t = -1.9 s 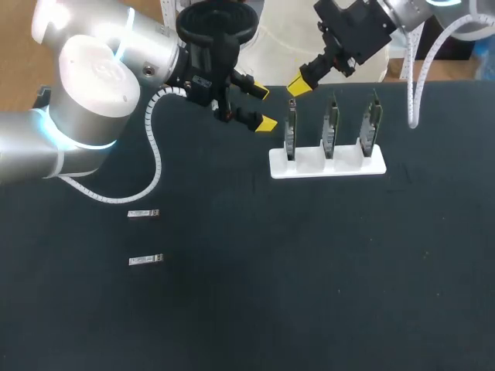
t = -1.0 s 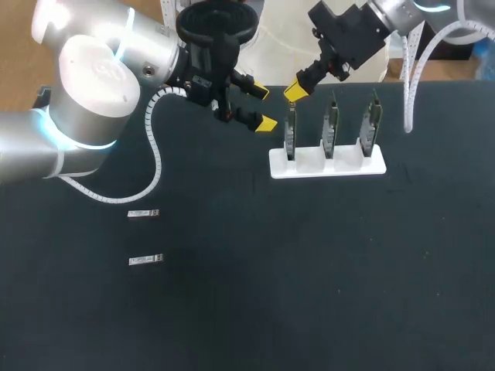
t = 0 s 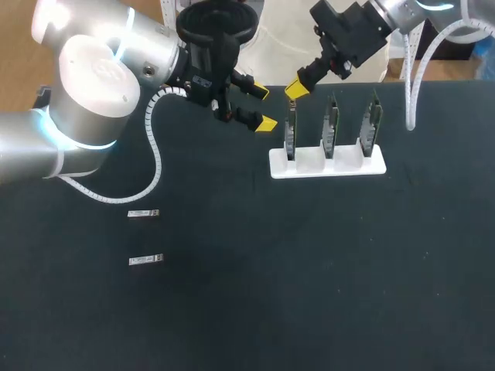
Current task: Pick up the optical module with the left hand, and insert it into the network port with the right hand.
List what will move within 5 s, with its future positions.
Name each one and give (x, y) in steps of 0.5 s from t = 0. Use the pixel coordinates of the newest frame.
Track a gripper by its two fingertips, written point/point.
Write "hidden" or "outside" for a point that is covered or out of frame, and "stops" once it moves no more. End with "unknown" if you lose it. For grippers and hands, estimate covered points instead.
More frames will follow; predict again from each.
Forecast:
robot's left gripper: (266, 96)/(273, 124) (266, 96)/(273, 124) (266, 96)/(273, 124) (266, 96)/(273, 124) (266, 96)/(273, 124) (266, 96)/(273, 124) (249, 93)/(254, 126) (187, 128)/(196, 162) (146, 167)/(154, 203) (140, 184)/(142, 220) (136, 193)/(140, 229)
robot's right gripper: (289, 93)/(289, 93) (312, 79)/(312, 79) (341, 85)/(341, 84) (352, 90)/(352, 90) (352, 89)/(352, 88) (357, 97)/(348, 81) stops

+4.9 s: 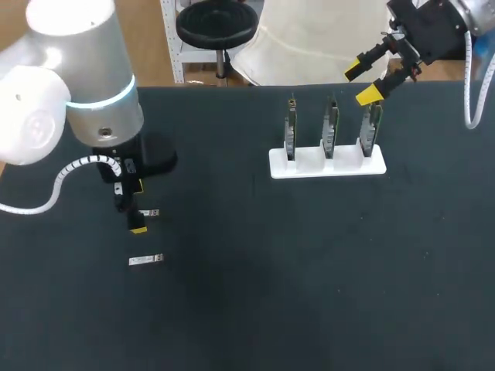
silver optical module: (143, 213) (143, 213) (143, 213) (143, 213) (143, 213) (143, 213) (144, 213) (146, 213) (163, 176) (187, 109) (224, 73)
robot's left gripper: (137, 192)/(140, 229) (134, 199)/(138, 235) (134, 196)/(136, 232) (138, 196)/(138, 231) (136, 199)/(136, 233) (136, 201)/(136, 235) (136, 206)/(136, 230) (139, 214)/(139, 219) (156, 181)/(157, 185) (179, 117)/(181, 120) (223, 70)/(226, 73)

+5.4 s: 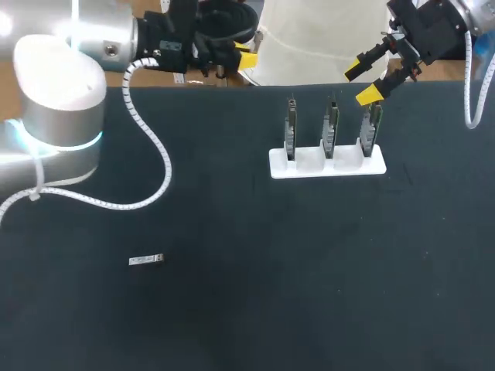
silver optical module: (254, 47) (288, 46) (316, 51) (330, 59) (336, 66) (340, 74) (340, 78) stops
robot's left gripper: (253, 56)/(255, 59) (288, 54)/(290, 58) (317, 59)/(318, 63) (330, 67)/(331, 70) (336, 74)/(337, 78) (340, 81)/(341, 85) (339, 85)/(340, 89) stops
robot's right gripper: (358, 100)/(347, 78) (358, 100)/(347, 78) (358, 100)/(347, 78) (358, 100)/(347, 78) (358, 100)/(347, 78) (358, 100)/(347, 78) (358, 100)/(347, 78) (358, 100)/(347, 78) (358, 100)/(347, 78) (358, 100)/(347, 78) (358, 82)/(348, 56)

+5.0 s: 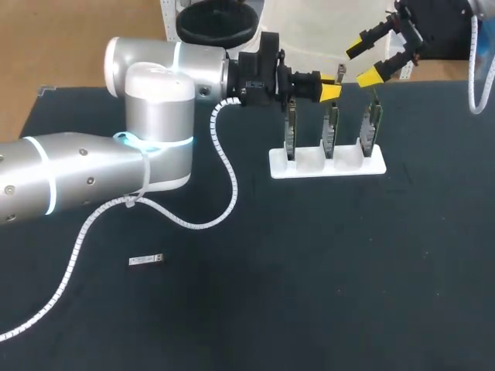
robot's left gripper: (338, 85)/(339, 89) (338, 85)/(339, 89) (338, 85)/(339, 89) (338, 85)/(339, 89) (338, 85)/(339, 89) (338, 85)/(339, 89) (338, 85)/(339, 89) (338, 83)/(339, 91) (335, 74)/(340, 103) (319, 69)/(327, 99) (316, 75)/(324, 107)
robot's right gripper: (358, 82)/(348, 56) (350, 84)/(338, 59) (342, 84)/(330, 58) (341, 82)/(330, 56) (343, 83)/(332, 58) (343, 84)/(334, 61) (340, 74)/(338, 70) stops

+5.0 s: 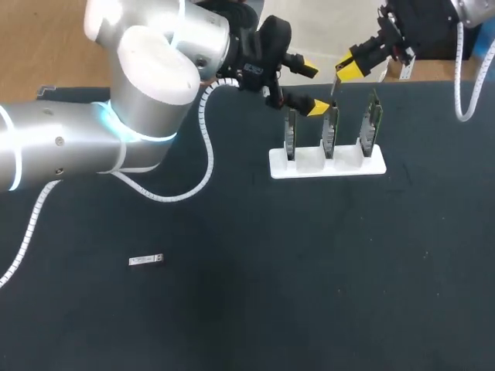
robot's left gripper: (316, 75)/(324, 107) (316, 84)/(324, 115) (315, 86)/(323, 114) stops

